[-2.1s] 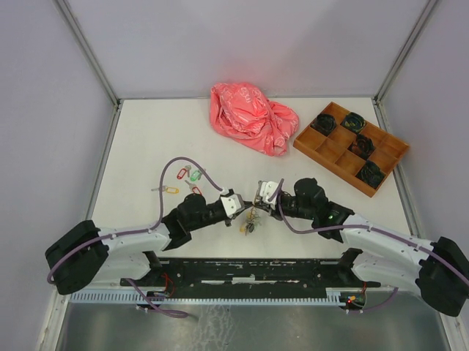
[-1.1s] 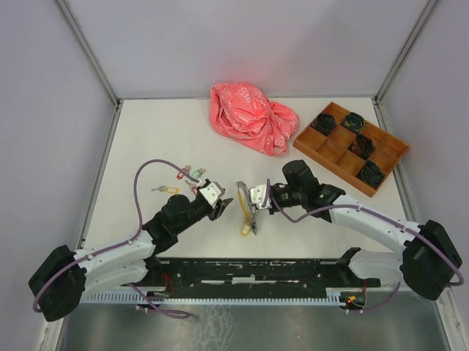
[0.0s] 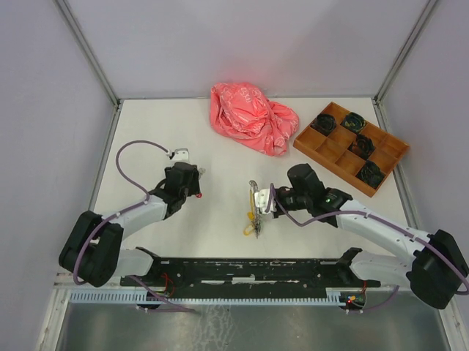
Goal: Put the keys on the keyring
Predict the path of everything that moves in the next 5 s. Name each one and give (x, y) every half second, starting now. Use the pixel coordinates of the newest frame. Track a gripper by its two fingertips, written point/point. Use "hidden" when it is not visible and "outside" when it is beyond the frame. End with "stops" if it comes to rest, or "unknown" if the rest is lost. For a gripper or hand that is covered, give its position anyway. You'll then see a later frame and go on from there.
key with yellow tag: hidden (171, 189) (172, 189) (191, 204) (202, 209) (202, 208) (204, 202) (205, 200) (217, 196) (219, 209) (220, 208)
key with red tag: (193, 189) (193, 189) (193, 189) (196, 188) (199, 186) (200, 186) hidden (204, 189) hidden hidden hidden
robot's left gripper: (180, 184)/(194, 182) (163, 184)/(173, 180) (166, 185)/(173, 181) (200, 197)/(204, 195) (196, 200)/(204, 197) (202, 204)/(207, 202) (207, 196)/(208, 196) (207, 194)/(207, 194) (215, 193)/(215, 193) (216, 205)/(216, 205) (217, 198)/(225, 198)

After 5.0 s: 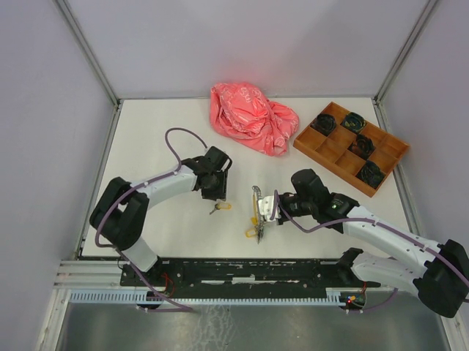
key with yellow tag: (221, 208) (222, 207) (227, 205) (228, 205) (231, 201) (234, 197) stops
robot's left gripper: (217, 199)/(224, 199) (216, 210)/(225, 210) (237, 205)/(245, 204) (223, 209)/(233, 208) (230, 209)/(240, 208) (243, 191)/(253, 191) (224, 198)/(233, 200) (219, 203)/(226, 207) (223, 200)/(229, 205) (229, 199)/(232, 201) (231, 200)/(234, 202)

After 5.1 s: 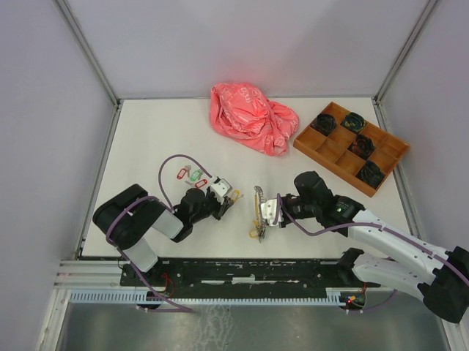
key with yellow tag: (235, 197) (235, 197) (234, 200) (233, 204) (238, 207) (242, 208) (246, 209) (249, 209) stops
robot's left gripper: (231, 200)/(234, 202) (232, 202)/(232, 202) (230, 205)/(230, 205) (232, 201)/(232, 201) (239, 208)/(239, 208) (244, 212)/(244, 212) (248, 209)/(248, 209) stops

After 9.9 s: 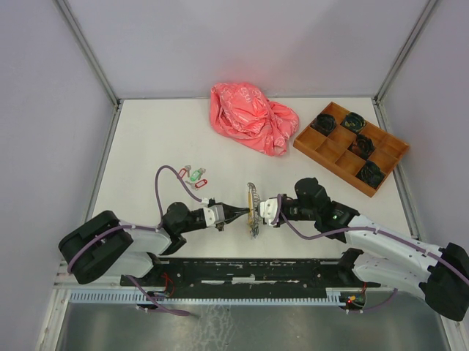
key with yellow tag: (249, 214) (250, 214) (250, 214) (251, 217) (251, 218) (251, 219) (251, 218) (248, 211) (233, 207) (227, 211) (229, 212)
robot's left gripper: (250, 210)/(250, 210) (251, 210)/(251, 210) (252, 210)/(252, 210) (253, 211)/(253, 211) (254, 208)/(254, 208) (255, 210)/(255, 210) (254, 208)/(254, 208) (249, 203)/(249, 203) (233, 199)/(233, 199) (226, 205)/(226, 205) (230, 201)/(230, 201)

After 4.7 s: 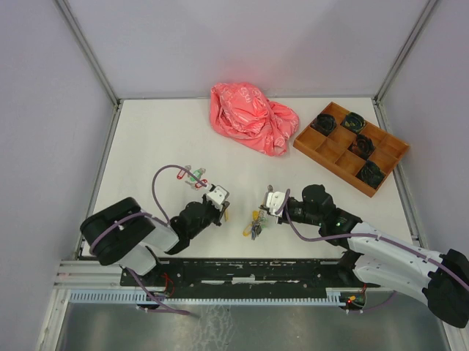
key with yellow tag: (226, 213) (231, 211) (232, 211) (232, 212) (235, 215) (239, 219) (240, 220) (240, 220) (238, 218) (231, 211) hidden
robot's left gripper: (229, 202)/(229, 202) (229, 198)/(230, 199) (225, 190)/(232, 195) (228, 197)/(233, 200) (226, 207)/(234, 210) (234, 214)/(240, 215) (231, 208)/(240, 215) (230, 212)/(237, 218) (233, 212)/(236, 214) (220, 205)/(222, 205) (213, 207)/(224, 207)

